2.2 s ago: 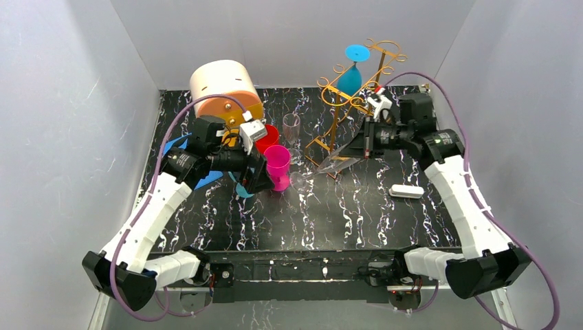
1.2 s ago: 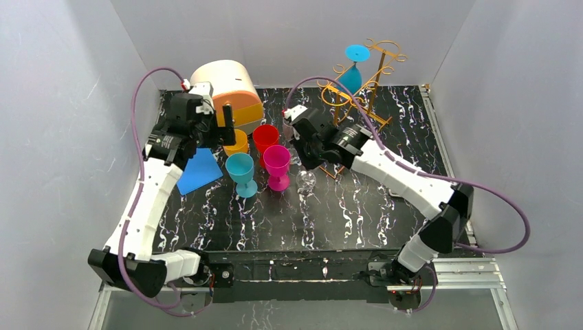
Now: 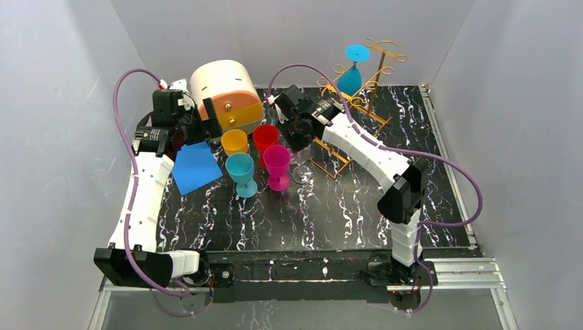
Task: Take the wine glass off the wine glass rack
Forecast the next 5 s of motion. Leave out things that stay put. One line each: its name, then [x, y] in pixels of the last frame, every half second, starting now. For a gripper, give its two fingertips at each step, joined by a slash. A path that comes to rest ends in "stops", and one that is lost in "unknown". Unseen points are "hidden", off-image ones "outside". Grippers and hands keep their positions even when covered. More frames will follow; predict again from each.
blue wine glass: [353, 71] hidden hidden hidden [353, 71] [352, 71] [352, 71] [354, 71] [353, 70] [349, 68] [342, 65]
robot's left gripper: [192, 136]/[220, 128] [193, 135]/[222, 126] [205, 125]/[231, 116] [223, 121]/[245, 114] [220, 125]/[243, 119] [218, 126]/[241, 119] [218, 125]/[241, 118] stops
robot's right gripper: [293, 151]/[294, 150] [284, 151]/[300, 141] [288, 107]/[314, 95] [354, 52]/[376, 59] [356, 48]/[371, 59] [361, 48]/[371, 57] [364, 49]/[365, 51] [363, 49]/[363, 49] [363, 45]/[363, 45] [361, 43]/[361, 43] [353, 38]/[353, 38]

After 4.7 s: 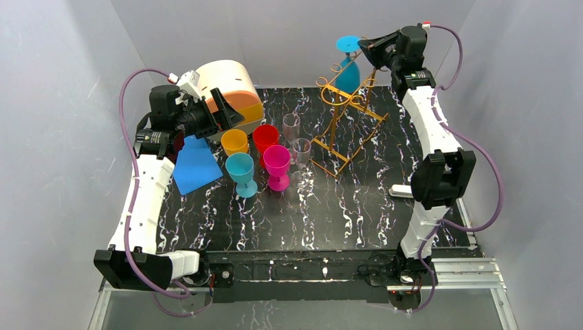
blue wine glass: [347, 67] [339, 64] [327, 64] [307, 72] [289, 93] [285, 128] [289, 146] [292, 165] [307, 180] [308, 178] [308, 176]
robot's left gripper: [221, 125]/[243, 117] [221, 124]/[243, 115] [222, 125]/[244, 116] [225, 120]/[246, 113] [231, 113]/[249, 108] [264, 113]/[275, 117] [280, 136]/[283, 138] [287, 166]/[287, 167] [293, 180]/[293, 180] [310, 188]/[310, 188] [308, 184]/[309, 185]
robot's right gripper: [361, 43]/[361, 43] [353, 38]/[353, 38] [335, 42]/[335, 42] [312, 52]/[312, 52] [297, 62]/[297, 62] [285, 99]/[285, 99] [291, 118]/[291, 118] [300, 154]/[301, 151] [309, 183]/[312, 178] [306, 183]/[309, 180] [312, 191]/[314, 190]

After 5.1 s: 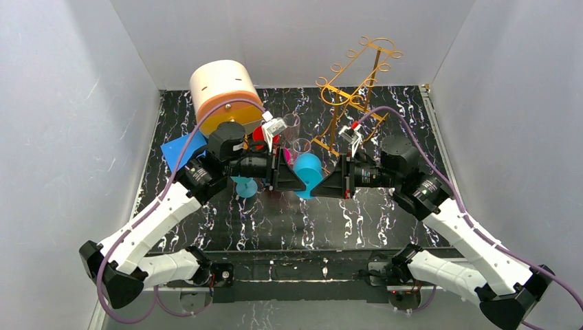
blue wine glass: [308, 175] [303, 176] [296, 177] [294, 185] [298, 188] [303, 189] [307, 190] [312, 193] stops
robot's left gripper: [305, 185]/[306, 187] [305, 193]/[305, 194] [297, 199]/[297, 200] [288, 214]/[288, 215] [287, 220]/[287, 222] [288, 220]/[288, 222] [289, 224]/[288, 225] [289, 225]/[289, 227] [288, 227]/[288, 228] [288, 225]/[288, 227] [286, 216]/[283, 228]
robot's right gripper: [310, 191]/[310, 191] [307, 193]/[310, 189] [308, 156]/[323, 153] [318, 141]/[331, 146] [320, 157]/[324, 161] [323, 165]/[323, 167] [325, 169]/[323, 170] [326, 172]/[324, 173] [324, 176]/[322, 177] [322, 178]/[322, 178] [323, 183]/[322, 183]

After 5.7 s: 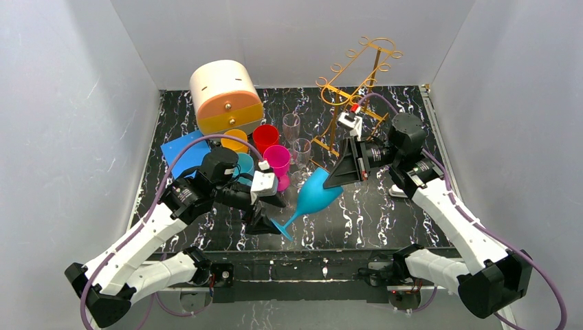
blue wine glass: [312, 199] [312, 199] [309, 191] [312, 182] [317, 181] [324, 183] [331, 187] [324, 194] stops
robot's left gripper: [285, 207]/[282, 231] [283, 201]/[281, 232] [276, 193]/[280, 223] [267, 189]/[276, 219] [256, 171]/[273, 199] [237, 146]/[265, 161] [219, 147]/[252, 151] [211, 134]/[243, 136] [209, 133]/[241, 131] [206, 132]/[238, 130] [203, 135]/[235, 134]
robot's right gripper: [322, 184]/[322, 184] [320, 184]/[320, 184] [318, 174]/[318, 174] [319, 170]/[319, 170] [326, 167]/[326, 167] [330, 172]/[330, 172] [331, 180]/[332, 180] [314, 202]/[315, 202] [315, 195]/[316, 195] [313, 194]/[314, 194] [308, 191]/[309, 191]

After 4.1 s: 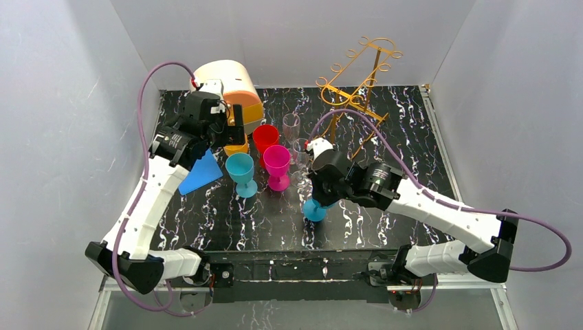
blue wine glass: [321, 197] [321, 196] [320, 193] [318, 191] [317, 190] [316, 190] [315, 190] [313, 191] [308, 191] [304, 191] [303, 191]
robot's left gripper: [209, 134]/[241, 133] [207, 133]/[239, 131] [203, 135]/[236, 133] [202, 138]/[234, 137] [201, 140]/[234, 139] [201, 142]/[233, 141] [200, 143]/[233, 143] [202, 145]/[234, 144] [200, 148]/[233, 147] stops
robot's right gripper: [314, 195]/[315, 195] [314, 194]/[314, 194] [310, 192]/[310, 192] [306, 190]/[306, 190] [303, 189]/[303, 189] [302, 189]/[302, 189] [301, 190]/[302, 190] [300, 188]/[301, 188] [293, 184]/[293, 184] [287, 195]/[295, 188] [289, 166]/[316, 152]

